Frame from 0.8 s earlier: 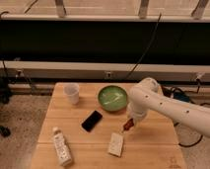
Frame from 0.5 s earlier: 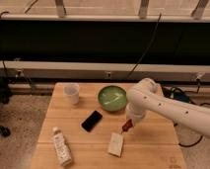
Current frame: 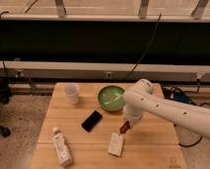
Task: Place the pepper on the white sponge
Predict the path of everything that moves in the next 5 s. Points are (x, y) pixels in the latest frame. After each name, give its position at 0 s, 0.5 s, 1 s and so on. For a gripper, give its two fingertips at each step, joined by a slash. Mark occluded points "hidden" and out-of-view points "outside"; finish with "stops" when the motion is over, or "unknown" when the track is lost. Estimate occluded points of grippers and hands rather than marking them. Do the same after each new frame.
red pepper: (125, 127) (123, 129) (121, 132) (119, 135) (118, 137) (117, 139) (117, 141) (116, 143) stops
robot's right gripper: (128, 128)/(127, 127) (126, 130)/(125, 129) (125, 132)/(123, 131) (123, 134)/(122, 133) (122, 137)/(121, 136) (121, 139)/(120, 138) (121, 140)/(119, 139) (120, 141)/(119, 141) (120, 142)/(118, 141) (123, 145)/(114, 139) (123, 145)/(114, 139)

